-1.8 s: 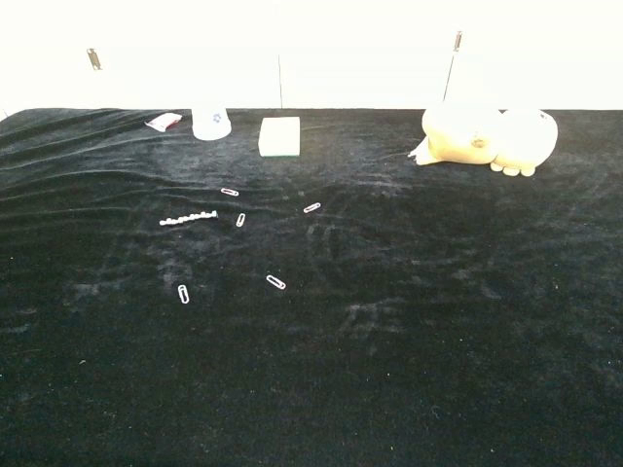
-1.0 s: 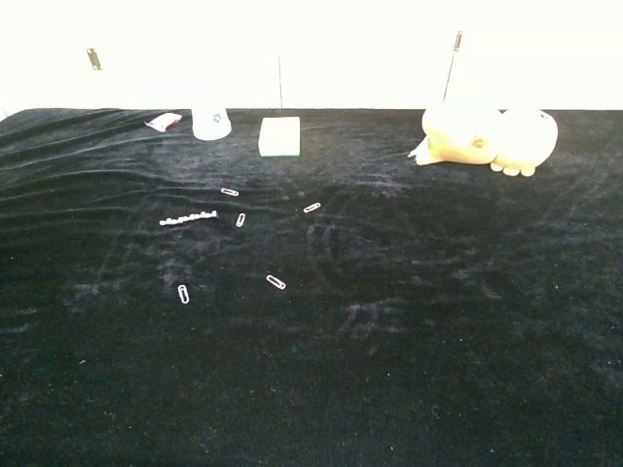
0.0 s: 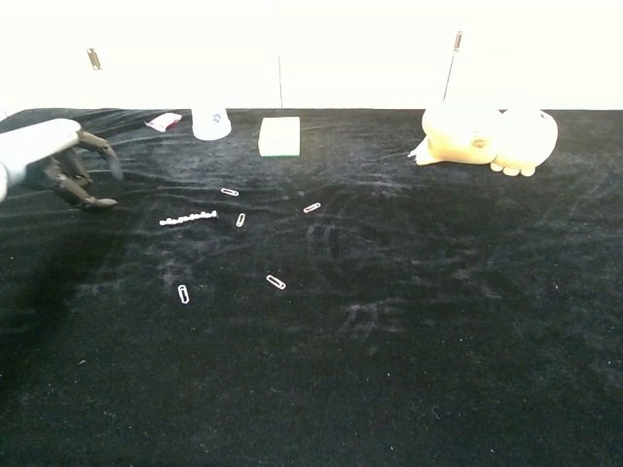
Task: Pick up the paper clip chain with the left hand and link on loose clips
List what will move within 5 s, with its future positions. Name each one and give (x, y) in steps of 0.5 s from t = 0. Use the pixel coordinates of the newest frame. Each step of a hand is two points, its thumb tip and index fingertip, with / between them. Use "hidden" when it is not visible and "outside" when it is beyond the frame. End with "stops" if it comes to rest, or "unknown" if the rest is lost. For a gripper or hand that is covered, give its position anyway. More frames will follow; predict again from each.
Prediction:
silver beaded magnetic chain: (189, 218) (189, 218) (189, 218) (189, 218) (186, 218) (185, 216) (177, 198) (170, 192) (169, 185) (191, 184) (216, 194)
five-fingered robot hand: (118, 202)/(121, 179) (153, 209)/(155, 193) (168, 219)/(168, 206) (180, 226)/(179, 215) (175, 226)/(170, 219) (172, 223)/(168, 215) (163, 198)/(159, 190) (158, 187)/(153, 179) (158, 179)/(154, 171) (181, 177)/(177, 169) (208, 186)/(205, 178)

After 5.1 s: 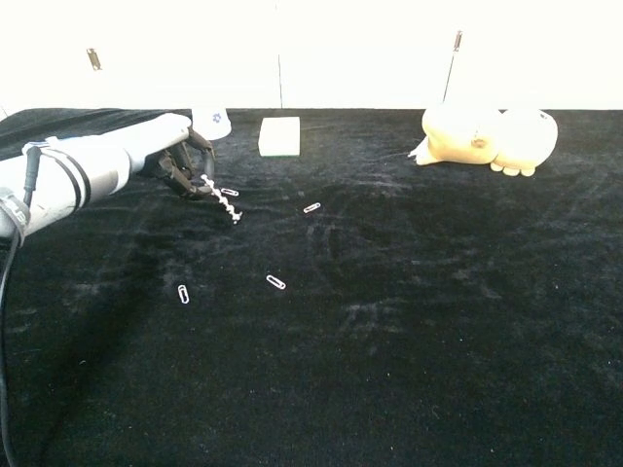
silver beaded magnetic chain: (220, 197) (209, 174) (194, 161) (210, 169) (210, 169) (177, 193) (161, 231) (155, 251) (158, 266) (159, 228) (207, 215)
metal paper clip: (237, 218) (226, 196) (208, 181) (224, 191) (226, 192) (197, 217) (180, 254) (175, 272) (177, 287) (179, 251) (224, 240)
metal paper clip: (230, 192) (230, 192) (230, 192) (233, 191) (236, 192) (208, 219) (186, 266) (167, 285) (168, 300) (171, 264) (215, 252)
metal paper clip: (183, 294) (183, 294) (183, 294) (183, 294) (183, 294) (183, 294) (183, 294) (183, 293) (181, 290) (183, 251) (228, 240)
five-fingered robot hand: (212, 189)/(209, 181) (201, 164)/(200, 157) (187, 152)/(185, 144) (205, 161)/(202, 153) (205, 160)/(202, 151) (166, 183)/(165, 172) (151, 223)/(148, 212) (146, 243)/(144, 232) (151, 259)/(148, 247) (152, 220)/(149, 209) (201, 206)/(198, 195)

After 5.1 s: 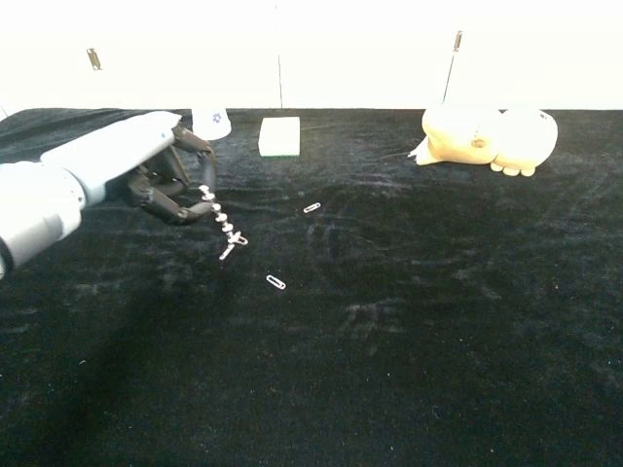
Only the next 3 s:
silver beaded magnetic chain: (219, 214) (254, 245) (265, 252) (252, 232) (208, 187) (187, 190) (182, 204)
metal paper clip: (235, 239) (267, 270) (274, 276) (261, 256) (219, 212) (196, 215) (185, 236)
metal paper clip: (226, 252) (257, 282) (267, 289) (254, 269) (213, 225) (189, 225) (174, 241)
metal paper clip: (239, 239) (272, 270) (280, 279) (267, 258) (225, 213) (201, 215) (189, 235)
metal paper clip: (275, 282) (275, 282) (276, 281) (265, 259) (224, 214) (200, 216) (188, 237)
five-fingered robot hand: (213, 205)/(210, 195) (249, 236)/(247, 226) (263, 245)/(260, 235) (249, 225)/(246, 214) (205, 180)/(202, 169) (184, 179)/(183, 164) (178, 181)/(188, 152)

